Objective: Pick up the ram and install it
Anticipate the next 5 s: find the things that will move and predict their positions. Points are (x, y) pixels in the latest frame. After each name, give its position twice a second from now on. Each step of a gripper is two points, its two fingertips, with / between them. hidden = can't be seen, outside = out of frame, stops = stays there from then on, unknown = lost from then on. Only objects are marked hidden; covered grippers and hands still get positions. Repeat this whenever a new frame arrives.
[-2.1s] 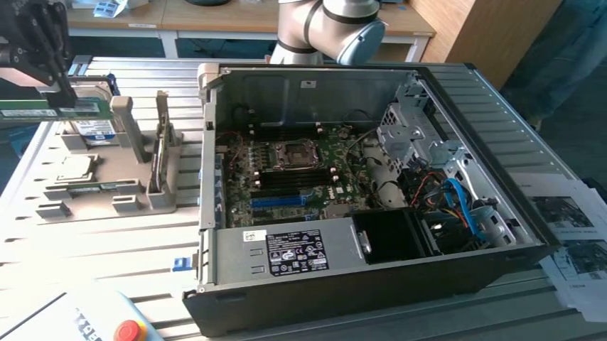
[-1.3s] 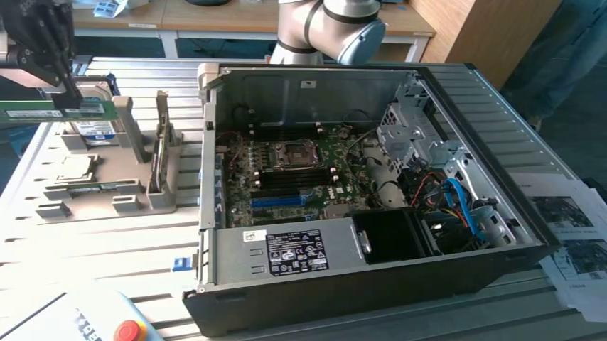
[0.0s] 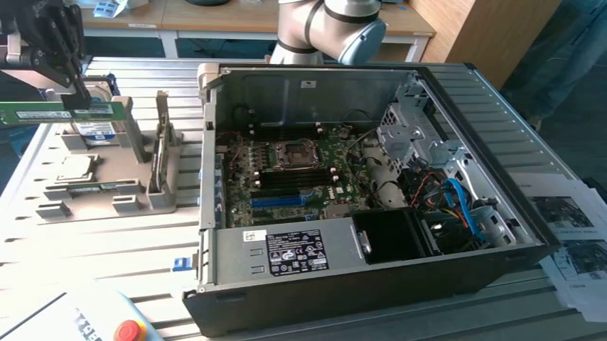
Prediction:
green RAM stick: (59, 112) (63, 112) (68, 113) (73, 114) (79, 114) (86, 115) (94, 116) (102, 117) (111, 119) (120, 120) (129, 121)
gripper: (84, 109)/(83, 110) (88, 109)/(87, 110) (92, 110)/(91, 111) (96, 110)/(96, 111) (100, 110)/(100, 112) (107, 111)/(107, 113) (116, 112)/(115, 114) (124, 114)/(123, 115) (132, 115)/(131, 116) (141, 116)/(140, 117) (150, 117)/(150, 118)

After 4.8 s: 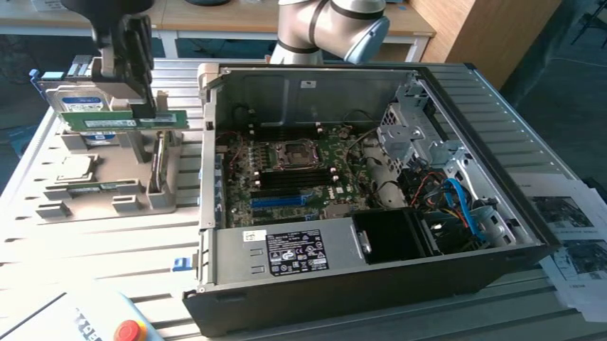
green RAM stick: (125, 120) (135, 122) (146, 123) (156, 124) (168, 125) (179, 125) (191, 126) (203, 126) (215, 126) (227, 127) (240, 128)
gripper: (146, 117)/(146, 118) (155, 118)/(155, 119) (164, 119)/(164, 120) (173, 120)/(173, 121) (183, 121)/(183, 122) (194, 121)/(194, 122) (206, 121)/(206, 122) (218, 122)/(218, 123) (230, 122)/(230, 123) (242, 123)/(242, 124) (255, 123)/(255, 124)

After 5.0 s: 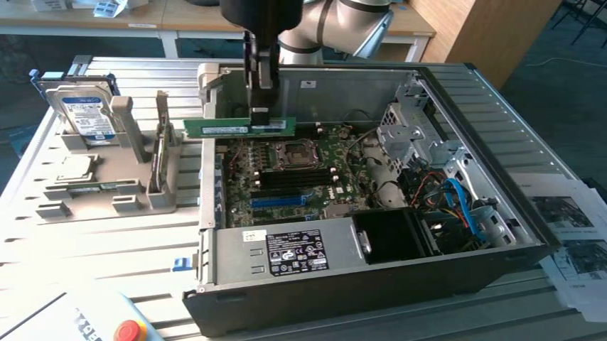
green RAM stick: (240, 128) (251, 128) (262, 128) (272, 128) (283, 129) (291, 129) (299, 129) (303, 129) stops
gripper: (255, 123)/(255, 124) (266, 123)/(267, 124) (278, 123)/(278, 124) (288, 123)/(288, 125) (298, 124)/(298, 125) (307, 124)/(307, 125) (316, 124)/(316, 125) (321, 124)/(322, 125) stops

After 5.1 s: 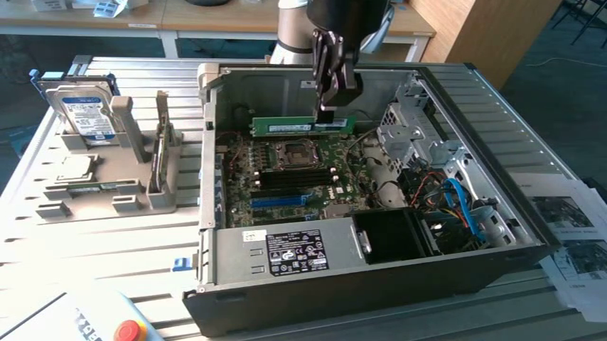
green RAM stick: (303, 126) (303, 124) (304, 122) (304, 119) (305, 116) (306, 113) (307, 109) (307, 105) (308, 102) (308, 99) (308, 97)
gripper: (321, 121)/(322, 122) (322, 119)/(322, 120) (322, 117)/(322, 118) (322, 114)/(322, 115) (322, 111)/(323, 112) (323, 108)/(323, 109) (323, 104)/(323, 105) (323, 100)/(323, 101) (323, 97)/(323, 98) (323, 94)/(323, 95) (323, 91)/(323, 92)

